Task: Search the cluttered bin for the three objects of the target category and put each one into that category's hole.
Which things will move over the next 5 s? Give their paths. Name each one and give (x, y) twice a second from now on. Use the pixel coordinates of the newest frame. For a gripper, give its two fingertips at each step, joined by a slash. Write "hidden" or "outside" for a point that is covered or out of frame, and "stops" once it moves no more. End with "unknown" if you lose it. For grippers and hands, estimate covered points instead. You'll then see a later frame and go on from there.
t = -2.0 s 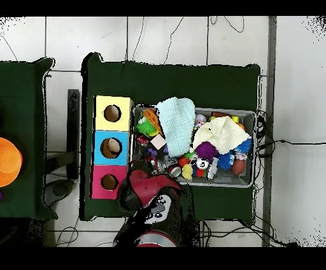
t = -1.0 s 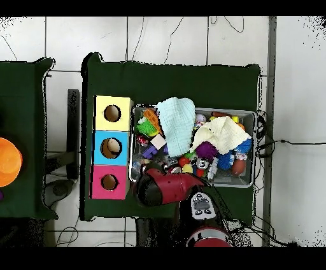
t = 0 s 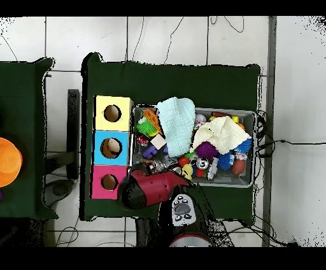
gripper: (146, 162)/(146, 162) (139, 163)/(139, 163) (136, 164)/(144, 162) (135, 164)/(144, 162) (137, 164)/(146, 161) (140, 160)/(149, 157) (145, 158)/(154, 156) (144, 154)/(154, 152) (141, 150)/(150, 147) (141, 145)/(150, 143) (143, 148)/(152, 146)

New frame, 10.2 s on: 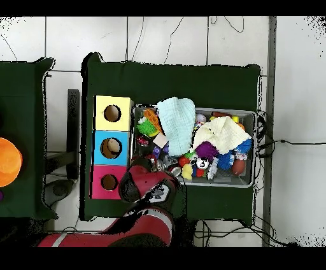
gripper: (149, 149)/(149, 149) (150, 151)/(150, 151) (150, 154)/(150, 154) (148, 157)/(149, 156) (141, 155)/(150, 154) (141, 155)/(150, 154) (143, 157)/(152, 156) stops

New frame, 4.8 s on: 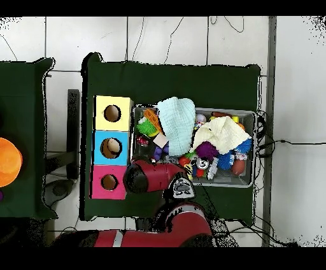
crushed clear plastic bottle: hidden hidden hidden hidden (143, 152) (133, 146) (109, 142) (90, 146) (90, 145) (99, 142) (103, 139)
gripper: (143, 157)/(150, 157) (143, 158)/(147, 158) (142, 160)/(145, 160) (141, 152)/(145, 151) (138, 145)/(142, 145) (132, 140)/(136, 139) (113, 133)/(118, 132) (95, 139)/(99, 138) (91, 140)/(95, 138) (99, 136)/(103, 135) (103, 133)/(107, 132)

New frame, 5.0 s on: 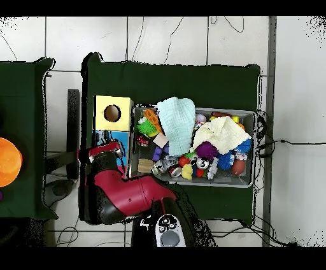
crushed clear plastic bottle: (103, 139) (102, 139) (105, 141) (111, 143) stops
gripper: (102, 132)/(106, 131) (99, 132)/(104, 131) (106, 135)/(110, 134) (112, 137)/(116, 136) (112, 137)/(116, 136) (107, 139)/(111, 138) (107, 139)/(111, 138) (107, 139)/(111, 138) (106, 140)/(115, 138) (107, 142)/(117, 139) (108, 142)/(118, 139)

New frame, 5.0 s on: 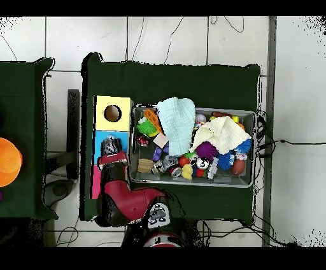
gripper: (108, 142)/(118, 139) (111, 143)/(122, 141) (113, 149)/(124, 146) (114, 152)/(124, 150) (114, 152)/(124, 150) (113, 156)/(123, 155) (112, 170)/(122, 169) (110, 167)/(121, 166) (108, 165)/(119, 164) (109, 159)/(121, 158) (109, 144)/(121, 143)

